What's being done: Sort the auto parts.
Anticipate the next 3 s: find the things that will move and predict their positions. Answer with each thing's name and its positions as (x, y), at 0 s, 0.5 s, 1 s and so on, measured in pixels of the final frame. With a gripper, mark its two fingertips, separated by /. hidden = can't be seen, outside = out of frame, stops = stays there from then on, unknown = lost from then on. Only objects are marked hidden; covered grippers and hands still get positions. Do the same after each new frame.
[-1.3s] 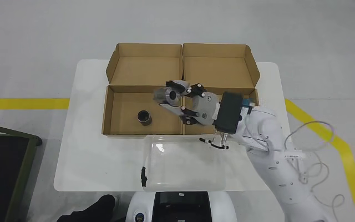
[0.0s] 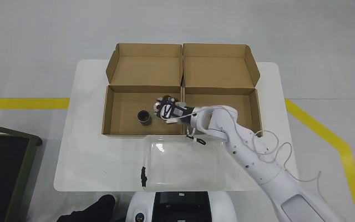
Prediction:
silver metal cylinder: (159, 107) hidden hidden hidden (163, 118) stops
robot's right gripper: (154, 111)/(158, 102) (156, 117)/(159, 109) (156, 120)/(159, 112) (149, 127)/(160, 96) (166, 123)/(186, 86) (210, 122)/(239, 93) (237, 129)/(270, 105)

